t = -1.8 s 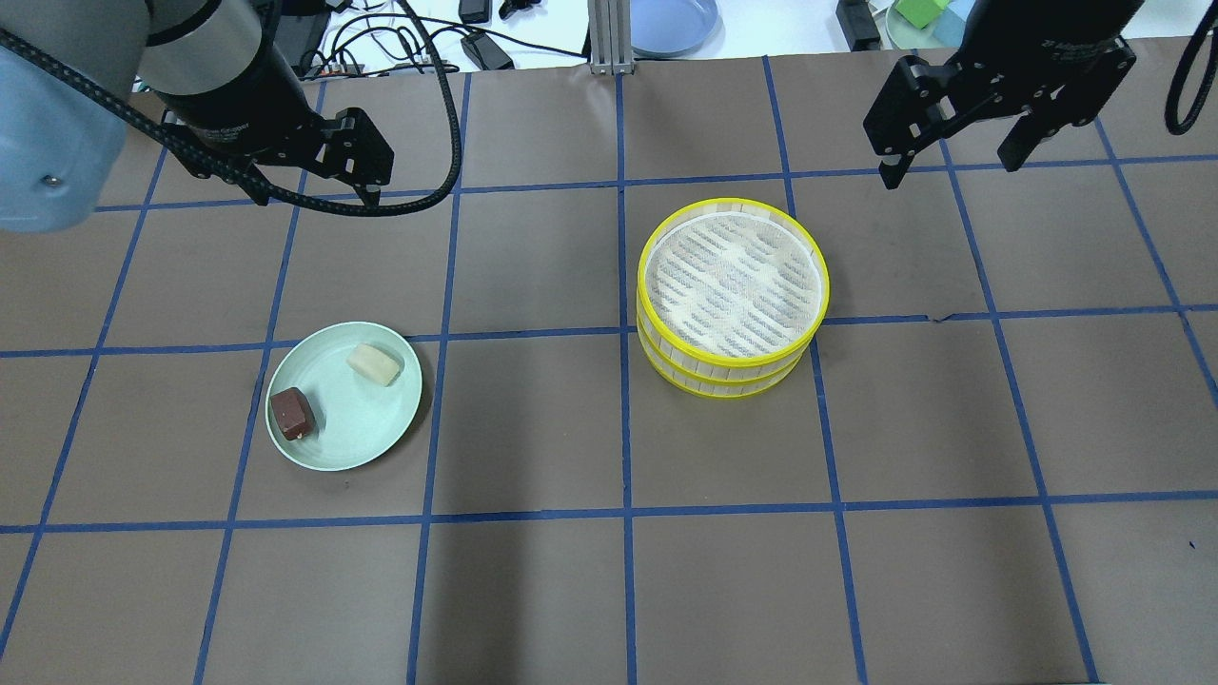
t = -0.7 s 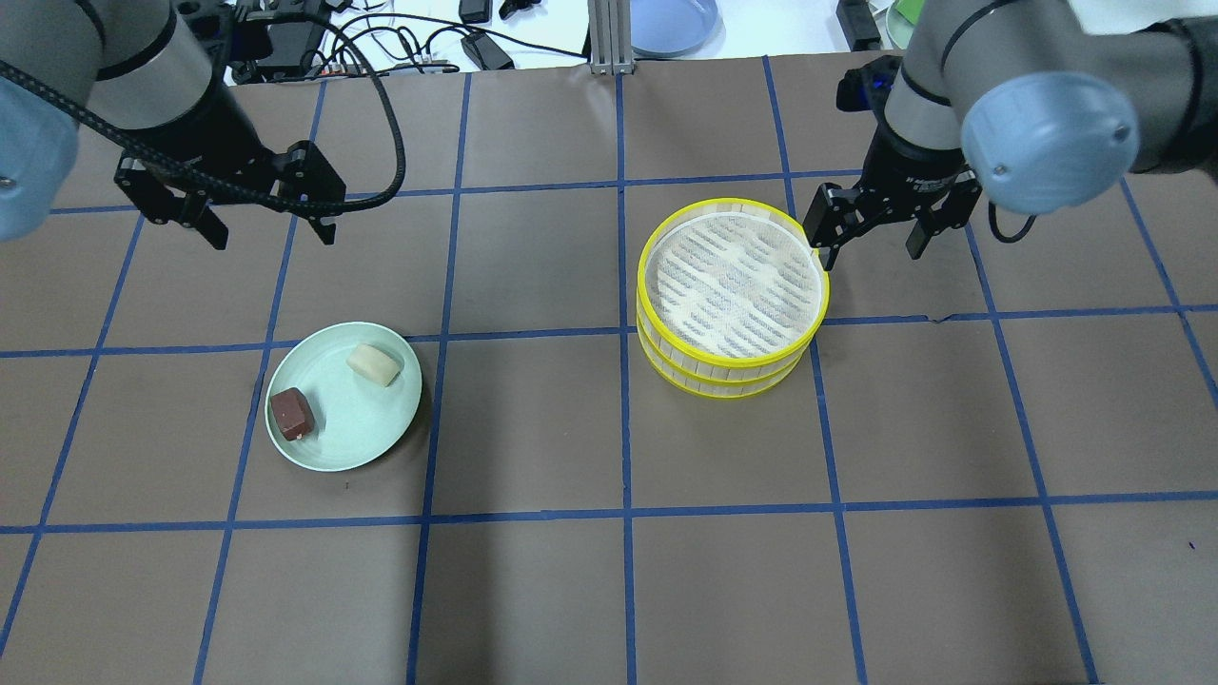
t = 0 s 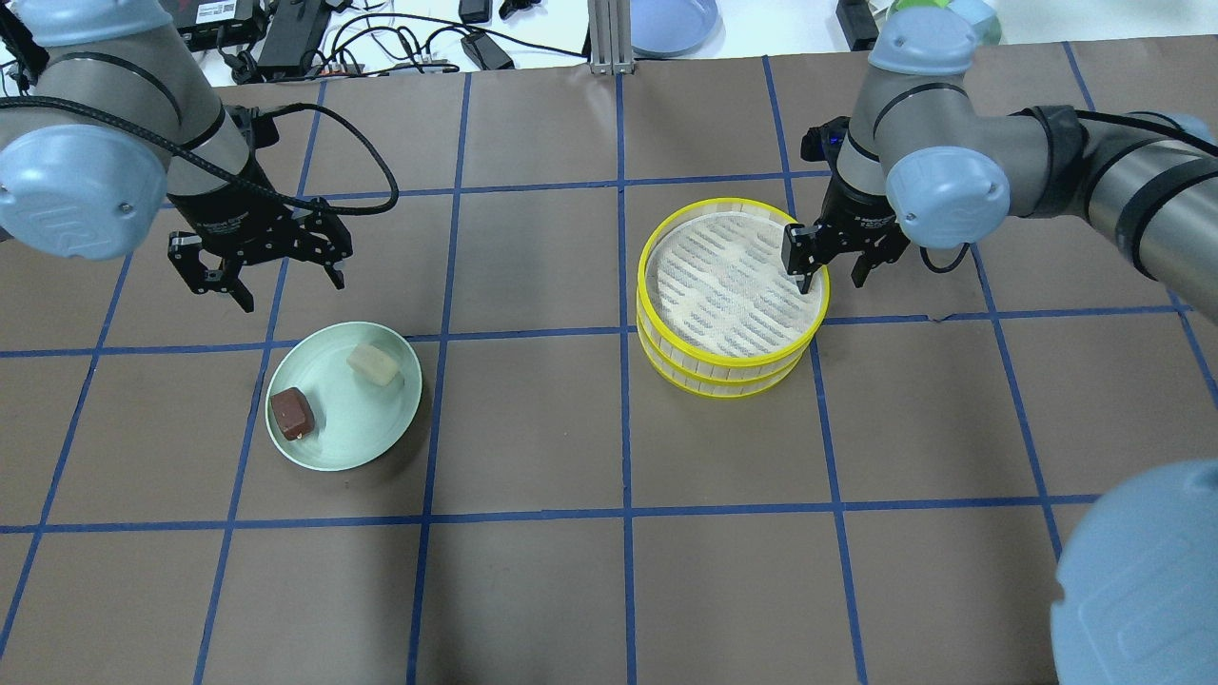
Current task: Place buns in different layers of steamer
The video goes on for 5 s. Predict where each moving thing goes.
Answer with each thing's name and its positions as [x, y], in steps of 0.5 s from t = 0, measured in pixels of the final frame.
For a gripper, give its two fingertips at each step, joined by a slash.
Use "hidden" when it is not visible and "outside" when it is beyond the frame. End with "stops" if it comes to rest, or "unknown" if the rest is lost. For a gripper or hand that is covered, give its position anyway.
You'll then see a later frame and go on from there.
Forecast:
yellow-rimmed steamer layer: [733, 291] [729, 279] [728, 266] [874, 261] [972, 264] [1026, 273] [1023, 274] [1018, 274] [1018, 275] [1017, 276] [896, 260]
white bun: [375, 365] [375, 365] [375, 365] [378, 367] [370, 353] [370, 323] [454, 271] [585, 255] [670, 284] [715, 286] hidden
robot's left gripper: [256, 307]/[338, 285] [303, 342]/[375, 313] [329, 359]/[394, 332] [344, 360]/[391, 341] [356, 355]/[360, 353] [348, 309]/[352, 307] [445, 262]/[447, 260] [584, 243]/[586, 241] [676, 266]/[678, 265] [675, 303]/[704, 271] [558, 272]/[614, 223]
robot's right gripper: [800, 285]/[854, 280] [791, 289]/[800, 289] [812, 260]/[820, 261] [942, 242]/[952, 241] [1100, 247]/[1111, 245] [1115, 253]/[1125, 251] [1113, 254]/[1123, 253] [1108, 254]/[1118, 253] [1108, 254]/[1118, 253] [1107, 256]/[1117, 255] [1009, 237]/[1019, 235]

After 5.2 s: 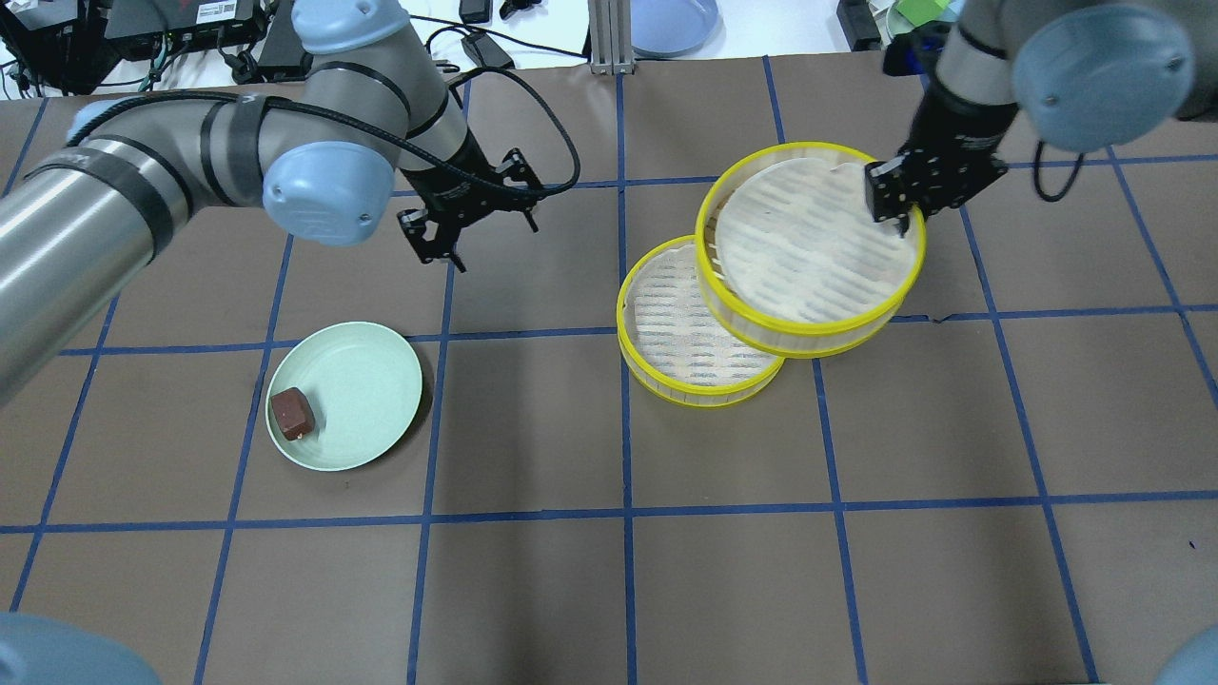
yellow-rimmed steamer layer: [811, 249] [753, 264] [712, 276] [712, 284] [712, 292] stops
brown bun: [291, 413] [291, 413] [292, 413] [294, 413] [295, 413] [296, 409] [319, 366] [401, 284] [509, 251] [632, 244] [663, 251]
robot's left gripper: [464, 267]/[529, 230] [304, 305]/[381, 284] [247, 384]/[323, 362] [245, 408]/[319, 387] [261, 415]/[327, 395] [287, 409]/[305, 403] [292, 365]/[302, 362] [370, 275]/[376, 271] [518, 223]/[523, 218] [641, 227]/[646, 221] [675, 256]/[691, 234]
robot's right gripper: [897, 232]/[906, 231] [801, 239]/[809, 238] [788, 266]/[797, 266] [789, 279]/[797, 278] [790, 286]/[798, 285] [779, 258]/[827, 252] [830, 203]/[928, 193] [849, 203]/[954, 192] stops

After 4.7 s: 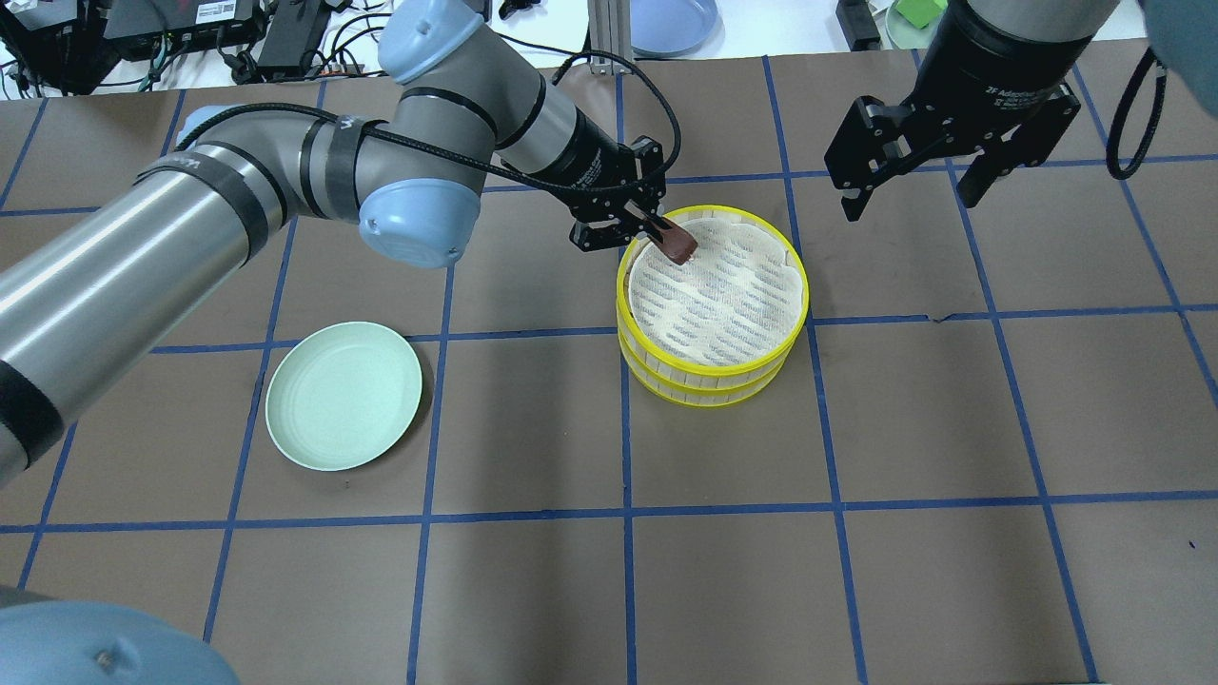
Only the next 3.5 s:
brown bun: [674, 242] [658, 255] [646, 270] [643, 284] stops
robot's left gripper: [662, 237]/[667, 231] [671, 262]/[699, 225] [654, 259]/[702, 193] [564, 212]/[619, 151] [426, 208]/[501, 168] [247, 215]/[343, 198] [173, 238]/[283, 231] [206, 236]/[311, 228]

